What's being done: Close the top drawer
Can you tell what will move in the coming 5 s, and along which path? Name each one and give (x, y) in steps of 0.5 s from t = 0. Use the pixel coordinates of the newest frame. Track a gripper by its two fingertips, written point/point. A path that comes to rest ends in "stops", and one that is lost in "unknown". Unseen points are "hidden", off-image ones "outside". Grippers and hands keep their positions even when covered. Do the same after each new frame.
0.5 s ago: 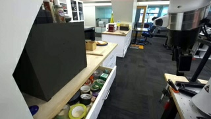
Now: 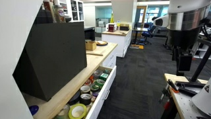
black robot gripper: (180, 76)/(179, 74) (170, 77)/(169, 75) (160, 78)/(159, 76) (150, 79)/(149, 77) (147, 79)/(146, 77) (144, 79)/(143, 77) (139, 79)/(139, 78) (130, 81)/(130, 80) (121, 82)/(122, 81) (120, 84)/(120, 83) (118, 86)/(118, 85)

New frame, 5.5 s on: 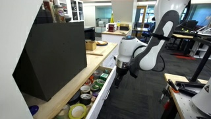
white drawer with metal handle: (90, 95) (90, 95) (90, 95) (90, 95) (90, 95) (89, 94) (86, 93) (81, 92) (77, 91) stops
black robot gripper: (116, 88)/(117, 87) (112, 94)/(113, 93) (110, 96)/(110, 95) (107, 96)/(107, 95) (104, 96)/(105, 95) (102, 96)/(103, 95) (98, 94)/(98, 93) (91, 91)/(91, 90) (86, 91)/(86, 90) (87, 94)/(88, 93) (97, 97)/(96, 96)

